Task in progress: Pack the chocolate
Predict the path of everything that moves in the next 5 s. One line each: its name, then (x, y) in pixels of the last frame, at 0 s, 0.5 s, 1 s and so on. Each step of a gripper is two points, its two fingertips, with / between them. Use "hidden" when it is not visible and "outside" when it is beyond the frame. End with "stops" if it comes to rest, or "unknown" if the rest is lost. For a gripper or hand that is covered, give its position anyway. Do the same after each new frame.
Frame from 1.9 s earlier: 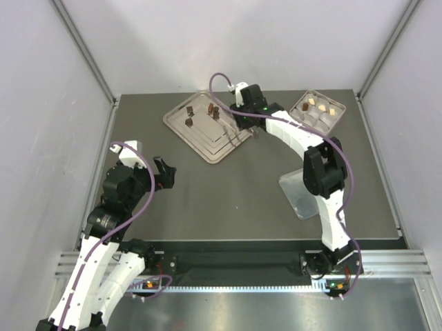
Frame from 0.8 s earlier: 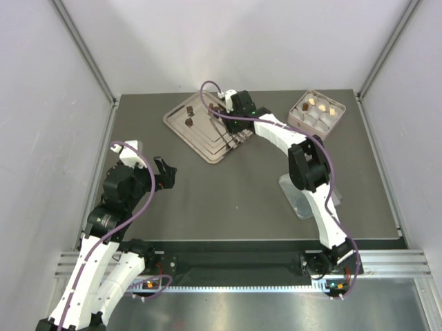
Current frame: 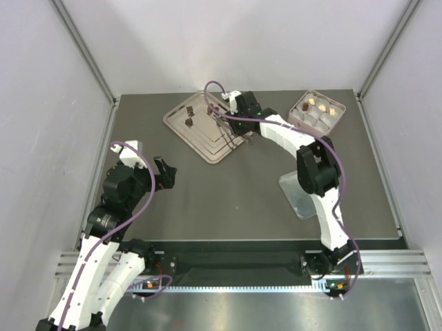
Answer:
metal tongs: (234, 128) (243, 129) (299, 121) (318, 120) (320, 122) (320, 121) (319, 120) (299, 112) (251, 119) (233, 122) (231, 120)
dark square chocolate: (218, 117) (227, 119) (291, 108) hidden hidden hidden (316, 114) hidden (316, 114) stops
robot's right gripper: (232, 133)/(237, 130) (242, 133)/(247, 131) (305, 119)/(311, 120) (317, 120)/(323, 121) (316, 125)/(324, 127) (318, 121)/(325, 123) (316, 121)/(325, 123) (302, 118)/(311, 119) (238, 121)/(246, 117) (232, 129)/(240, 124) (229, 125)/(237, 121)

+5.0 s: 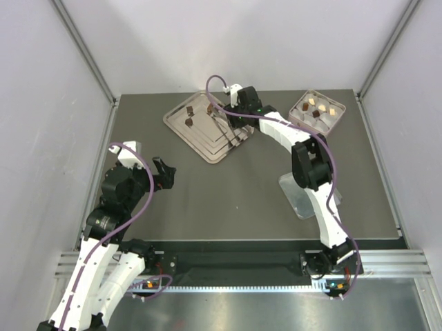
metal tongs: (231, 120) (230, 122) (242, 122) (254, 123) (308, 125) (327, 129) (328, 133) (327, 130) (324, 127) (277, 121) (231, 116)
dark round chocolate: (216, 110) (216, 110) (228, 106) (241, 102) hidden hidden hidden hidden hidden hidden (327, 125)
robot's right gripper: (229, 125)/(236, 121) (228, 127)/(234, 124) (230, 129)/(234, 127) (249, 126)/(255, 124) (312, 126)/(318, 127) (323, 129)/(329, 131) (324, 135)/(331, 137) (324, 131)/(332, 133) (319, 126)/(327, 128) (249, 126)/(257, 124) (222, 116)/(230, 115)

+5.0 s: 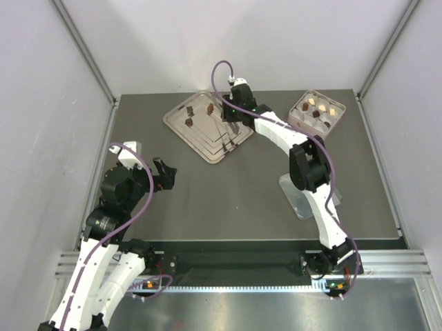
metal tongs: (227, 115) (222, 120) (219, 123) (218, 125) (220, 125) (233, 125) (291, 127) (319, 134) (323, 139) (323, 137) (323, 130)
brown oval chocolate: (210, 108) (210, 108) (210, 108) (210, 108) (209, 109) (220, 107) (285, 109) hidden hidden hidden hidden
robot's right gripper: (221, 116)/(229, 116) (214, 120)/(222, 120) (214, 123)/(222, 124) (211, 125)/(220, 126) (212, 128)/(217, 128) (224, 127)/(229, 126) (287, 126)/(292, 127) (320, 136)/(325, 137) (321, 140)/(327, 142) (320, 138)/(327, 140) (320, 133)/(328, 135)

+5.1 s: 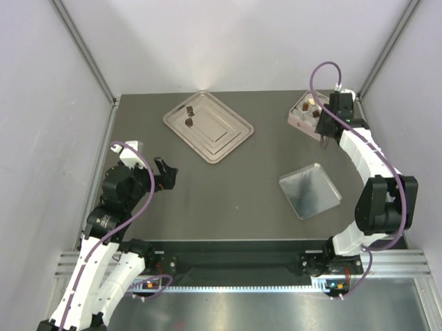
metal tongs: (323, 128) (249, 124) (218, 128) (204, 133) (198, 136) (198, 138) (200, 138) (206, 137) (223, 132) (287, 126) (308, 128)
dark rounded chocolate: (189, 122) (189, 122) (189, 122) (189, 122) (189, 122) (189, 122) (191, 122) (196, 120) (211, 115) (281, 108) (305, 111)
robot's right gripper: (319, 129)/(328, 131) (244, 120)/(252, 119) (203, 136)/(210, 134) (194, 140)/(202, 137) (193, 138)/(202, 136) (192, 140)/(201, 138) (193, 141)/(201, 139) (203, 139)/(209, 138) (216, 131)/(222, 130) (284, 122)/(290, 122) (312, 136)/(318, 137)

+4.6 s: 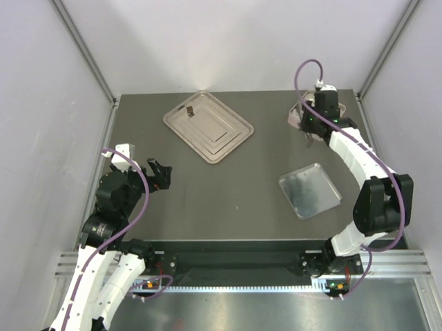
metal tongs: (305, 125) (309, 129) (314, 134) (314, 135) (314, 132) (307, 124) (264, 123) (221, 123) (204, 125) stops
dark rounded chocolate: (300, 107) (306, 112) (311, 117) (309, 120) stops
robot's right gripper: (300, 125)/(306, 126) (312, 136)/(318, 138) (312, 134)/(319, 136) (311, 134)/(318, 136) (310, 132)/(319, 135) (302, 117)/(311, 119) (228, 112)/(236, 111) (205, 128)/(213, 126) (196, 130)/(204, 128) stops

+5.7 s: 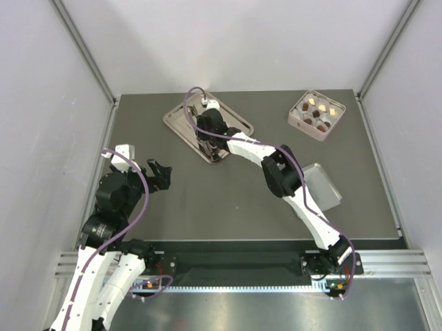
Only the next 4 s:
metal tongs: (202, 129) (209, 127) (245, 121) (304, 121) (308, 126) (311, 129) (309, 129) (309, 126) (309, 122)
brown square chocolate: (191, 110) (197, 106) (234, 97) (299, 98) (300, 109) (302, 115) stops
robot's right gripper: (196, 133)/(201, 133) (204, 132)/(209, 131) (237, 126)/(243, 125) (300, 122)/(306, 124) (305, 127)/(311, 129) (307, 132)/(314, 134) (305, 130)/(311, 132) (304, 129)/(311, 131) (298, 122)/(305, 125)

